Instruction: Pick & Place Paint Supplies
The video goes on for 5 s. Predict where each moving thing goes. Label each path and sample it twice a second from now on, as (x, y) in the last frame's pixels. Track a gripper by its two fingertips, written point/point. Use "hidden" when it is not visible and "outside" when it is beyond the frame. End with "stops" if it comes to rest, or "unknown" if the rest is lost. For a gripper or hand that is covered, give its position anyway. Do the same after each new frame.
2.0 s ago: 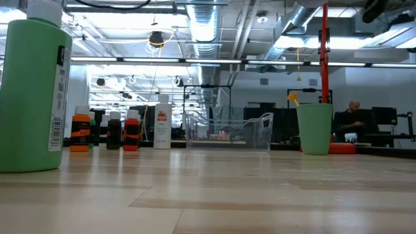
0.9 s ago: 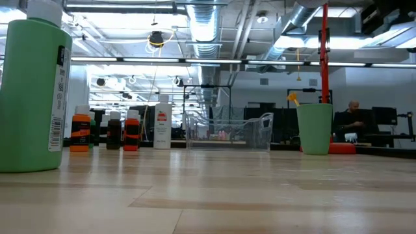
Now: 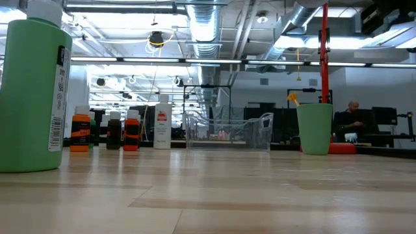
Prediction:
large green paint bottle: (34, 91) (34, 91) (34, 91) (54, 94) (74, 97) (94, 99) (169, 73) (217, 53) (239, 73) (243, 97) (242, 114)
robot's left gripper: outside outside (61, 22)/outside (67, 22)/outside (63, 16)/(50, 6) (108, 37)/(101, 31) (177, 36)/(176, 32) (207, 20)/(209, 16) (232, 45)/(235, 43) (240, 75)/(244, 74) (238, 88)/(241, 87)

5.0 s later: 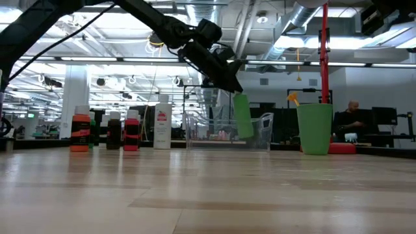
large green paint bottle: (242, 114) (245, 118) (248, 120) (247, 124) (247, 125) stops
robot's left gripper: (238, 88)/(241, 87) (240, 92)/(243, 92) (242, 93)/(245, 93) (241, 97)/(244, 97) (240, 98)/(245, 98) (242, 92)/(249, 92) (207, 51)/(216, 46) (127, 52)/(140, 52) (109, 89)/(125, 91) (101, 98)/(117, 100) (95, 110)/(112, 112)

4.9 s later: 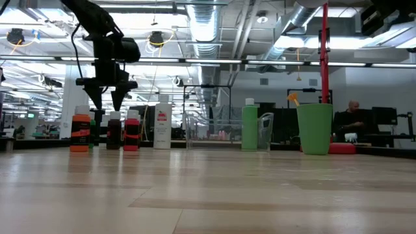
small white paint bottle with black label: (105, 131) (105, 131) (105, 131) (105, 131) (115, 116) (145, 76) (182, 66) (201, 84) (200, 101) (200, 118) (199, 124)
robot's left gripper: (95, 108)/(112, 111) (96, 112)/(110, 114) (97, 119)/(109, 121) (99, 119)/(105, 120) (106, 106)/(111, 106) (136, 62)/(140, 60) (174, 53)/(178, 50) (196, 80)/(200, 78) (195, 100)/(199, 99) (193, 103)/(197, 103) (195, 110)/(198, 110)

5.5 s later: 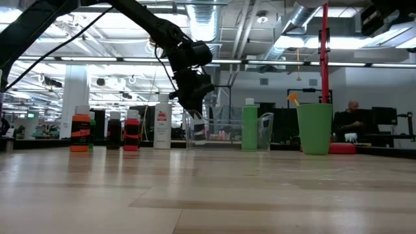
small black paint bottle: (135, 132) (135, 132) (135, 132) (135, 132) (135, 132) (135, 132) (135, 132) (135, 132) (135, 132) (135, 132) (148, 102)
robot's left gripper: (194, 116)/(197, 116) (192, 117)/(196, 117) (190, 120)/(194, 121) (190, 120)/(195, 121) (190, 112)/(196, 113) (175, 63)/(181, 61) (125, 84)/(133, 82) (127, 102)/(136, 100) (129, 116)/(138, 115) (129, 117)/(134, 117) (131, 107)/(135, 107)

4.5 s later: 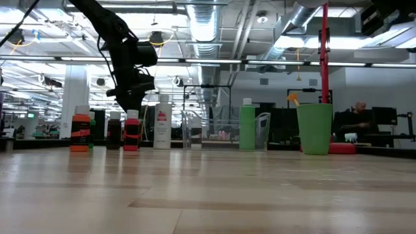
small black paint bottle: (135, 132) (148, 102) (162, 73) (184, 73) (204, 94) (194, 111) (192, 119) (196, 124) (196, 131) stops
robot's left gripper: (129, 117)/(134, 117) (131, 107)/(135, 107) (148, 59)/(151, 58) (185, 51)/(188, 49) (197, 79)/(199, 78) (188, 95)/(191, 95) (190, 101)/(193, 101) (193, 106)/(196, 106) (193, 113)/(196, 113) (192, 113)/(195, 114) (190, 116)/(194, 117)

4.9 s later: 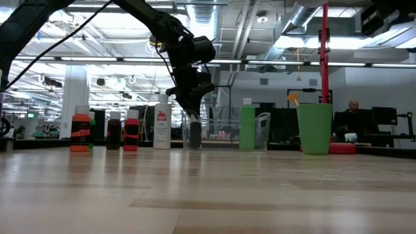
small dark brown paint bottle: (114, 131) (114, 131) (114, 131) (114, 131) (114, 131) (114, 131) (114, 131) (114, 131) (119, 116) (134, 90) (159, 66)
robot's left gripper: (191, 115)/(195, 115) (191, 116)/(195, 117) (189, 106)/(198, 106) (158, 54)/(166, 50) (106, 92)/(116, 91) (110, 104)/(121, 104) (109, 112)/(119, 113) (111, 112)/(115, 112) (113, 102)/(117, 102) (119, 75)/(124, 73) (151, 50)/(155, 47)

